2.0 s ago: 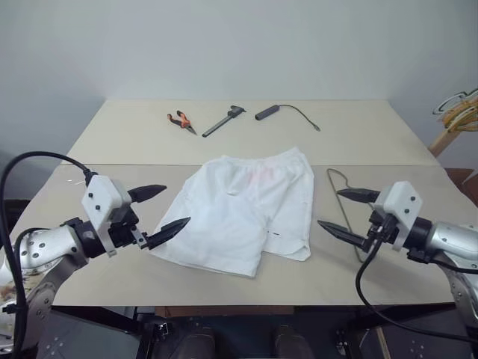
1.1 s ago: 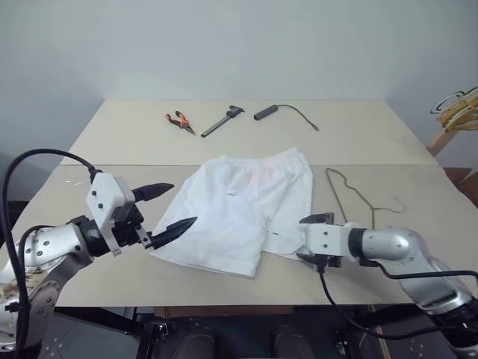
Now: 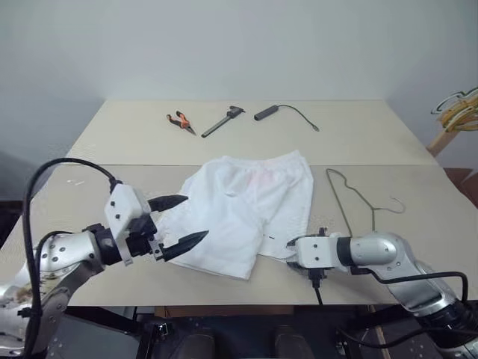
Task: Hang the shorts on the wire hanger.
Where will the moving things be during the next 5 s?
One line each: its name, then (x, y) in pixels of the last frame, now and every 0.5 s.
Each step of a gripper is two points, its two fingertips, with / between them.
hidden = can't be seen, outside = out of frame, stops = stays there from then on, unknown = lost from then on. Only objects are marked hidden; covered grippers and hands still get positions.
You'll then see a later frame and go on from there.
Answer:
white shorts: (236, 212) (234, 212) (232, 212) (221, 209) (194, 208) (174, 211) (172, 211) (170, 213) (170, 215) (173, 218) (176, 207)
olive wire hanger: (358, 212) (355, 211) (352, 210) (351, 209) (354, 210) (355, 210) (353, 209) (350, 208) (346, 206) (342, 206) (336, 204)
left gripper: (189, 197)/(209, 230) (226, 233)/(238, 264) (239, 253)/(248, 272) (199, 249)/(202, 253) (142, 232)/(144, 235) (143, 222)/(147, 239) (161, 211)/(168, 247) (162, 224)/(167, 262) (166, 254)/(164, 294) (153, 277)/(153, 284) (145, 244)/(145, 248)
right gripper: (287, 244)/(286, 263) (296, 234)/(296, 267) (301, 232)/(300, 270) (302, 230)/(301, 269) (302, 226)/(301, 264) (288, 207)/(288, 242) (265, 187)/(267, 212) (259, 196)/(264, 210) (264, 210)/(267, 214) stops

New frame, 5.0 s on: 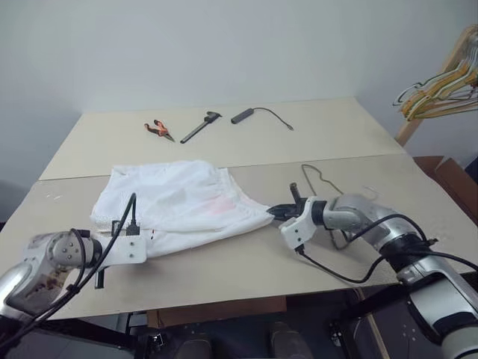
white shorts: (176, 207) (187, 135) (204, 74) (219, 150) (217, 200) (216, 211) (212, 230) (215, 241) (217, 243) (217, 243) (209, 245)
olive wire hanger: (336, 204) (337, 204) (337, 203) (320, 196) (320, 199) (318, 200) (316, 200) (320, 201) (320, 201) (320, 200) (313, 157)
left gripper: (145, 244)/(145, 248) (136, 97)/(137, 102) (123, 10)/(125, 12) (149, 158)/(149, 162) (150, 262)/(150, 266) (152, 276)/(152, 280) (161, 331)/(161, 336) (154, 308)/(152, 346) (182, 205)/(193, 244) (204, 185)/(214, 223) (215, 159)/(229, 190)
right gripper: (266, 210)/(268, 214) (277, 99)/(278, 103) (295, 50)/(296, 54) (293, 154)/(292, 158) (292, 206)/(293, 210) (292, 215)/(294, 218) (292, 230)/(294, 233) (307, 242)/(313, 263) (339, 220)/(331, 237) (338, 219)/(334, 225) (345, 170)/(344, 173)

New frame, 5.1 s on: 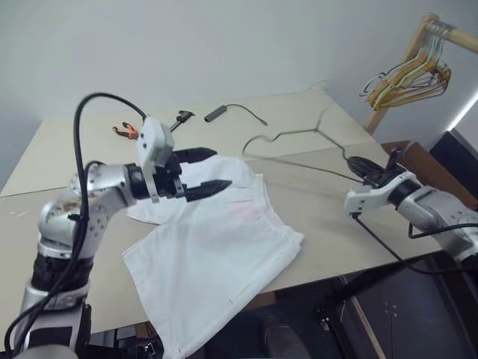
white shorts: (208, 246) (200, 247) (194, 249) (197, 248) (205, 246) (218, 242) stops
olive wire hanger: (311, 146) (287, 153) (272, 153) (263, 162) (257, 184) (257, 187) (277, 204) (337, 210) (334, 211) (333, 212) (320, 209)
left gripper: (217, 153)/(232, 182) (223, 163)/(233, 181) (233, 185)/(236, 190) (226, 190)/(227, 193) (212, 197)/(214, 201) (212, 194)/(213, 201) (209, 179)/(212, 206) (184, 184)/(192, 221) (188, 193)/(191, 233) (187, 203)/(189, 244) (184, 203)/(187, 245)
right gripper: (347, 157)/(347, 161) (330, 155)/(328, 159) (318, 150)/(316, 154) (307, 158)/(305, 174) (296, 175)/(294, 206) (291, 202)/(289, 209) (310, 233)/(309, 237) (353, 254)/(351, 257) (347, 255)/(345, 257) (351, 259)/(350, 261) (340, 251)/(338, 253)

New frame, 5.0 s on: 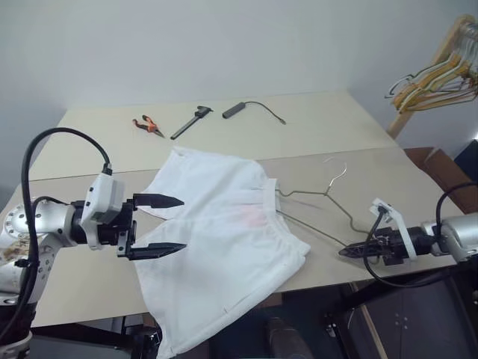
white shorts: (217, 241) (220, 240) (220, 240) (217, 240) (214, 241) (210, 241) (206, 243) (202, 245) stops
olive wire hanger: (320, 209) (307, 200) (299, 194) (283, 187) (259, 176) (240, 168) (238, 169) (236, 169) (232, 163) (229, 157) (227, 155)
left gripper: (184, 203)/(187, 245) (186, 209)/(188, 251) (186, 212)/(188, 256) (184, 193)/(184, 237) (179, 162)/(177, 205) (184, 144)/(178, 183) (185, 157)/(182, 182) (186, 171)/(187, 180) (184, 174)/(187, 178) stops
right gripper: (340, 251)/(338, 253) (324, 234)/(323, 236) (312, 226)/(311, 229) (303, 213)/(302, 216) (294, 195)/(293, 199) (287, 180)/(285, 185) (286, 180)/(283, 190) (285, 180)/(282, 196) (323, 175)/(310, 199) (310, 188)/(289, 206) (273, 203)/(263, 210)

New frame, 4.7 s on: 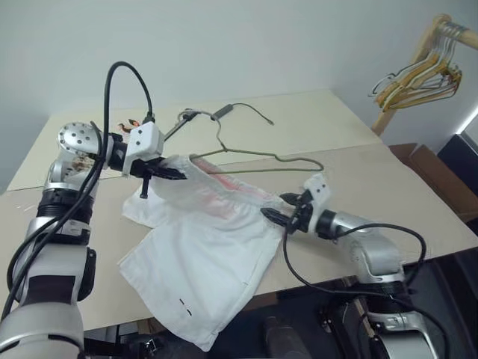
white shorts: (200, 245) (202, 245) (238, 239) (239, 239) (239, 239) (236, 244) (235, 247) (237, 245) (238, 242) (245, 239) (250, 237)
olive wire hanger: (229, 156) (226, 155) (212, 178) (210, 185) (211, 193) (224, 196) (230, 197) (231, 194) (234, 189) (242, 183) (247, 181)
left gripper: (184, 175)/(187, 179) (184, 177)/(187, 180) (176, 200)/(178, 204) (176, 204)/(178, 208) (176, 210)/(178, 213) (184, 207)/(187, 211) (190, 205)/(192, 208) (191, 201)/(193, 204) (196, 187)/(196, 201) (189, 180)/(191, 204) (183, 188)/(186, 201)
right gripper: (279, 196)/(260, 210) (268, 207)/(264, 209) (302, 191)/(300, 194) (305, 196)/(303, 199) (302, 194)/(300, 197) (288, 189)/(281, 212) (277, 163)/(265, 198) (237, 172)/(229, 193) (225, 181)/(222, 188) (231, 179)/(229, 182) (237, 176)/(235, 179)

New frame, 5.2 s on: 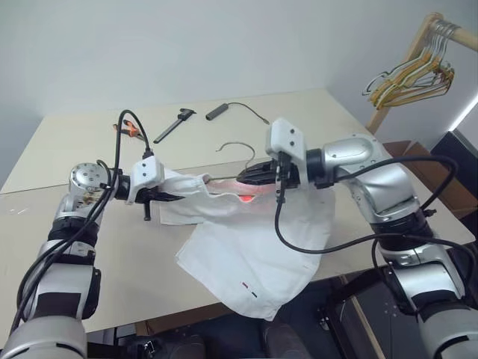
white shorts: (249, 236) (253, 235) (253, 234) (254, 229) (251, 228) (251, 227) (253, 227) (254, 228) (252, 233) (267, 239) (338, 221)
olive wire hanger: (247, 180) (251, 181) (252, 179) (252, 172) (250, 171) (249, 171) (248, 171) (251, 173) (252, 182) (293, 183) (403, 171)
left gripper: (184, 194)/(185, 197) (176, 193)/(178, 196) (179, 177)/(180, 203) (198, 170)/(198, 199) (212, 178)/(216, 194) (214, 183)/(217, 187) (214, 184)/(216, 188) (218, 181)/(219, 188) (226, 170)/(225, 192) (220, 111)/(226, 153) (234, 68)/(255, 96)
right gripper: (238, 176)/(236, 179) (244, 176)/(242, 180) (244, 174)/(243, 177) (243, 167)/(242, 171) (242, 162)/(240, 170) (243, 153)/(239, 169) (305, 148)/(296, 183) (298, 182)/(292, 203) (295, 203)/(293, 207) (320, 221)/(318, 224) (407, 215)/(405, 219)

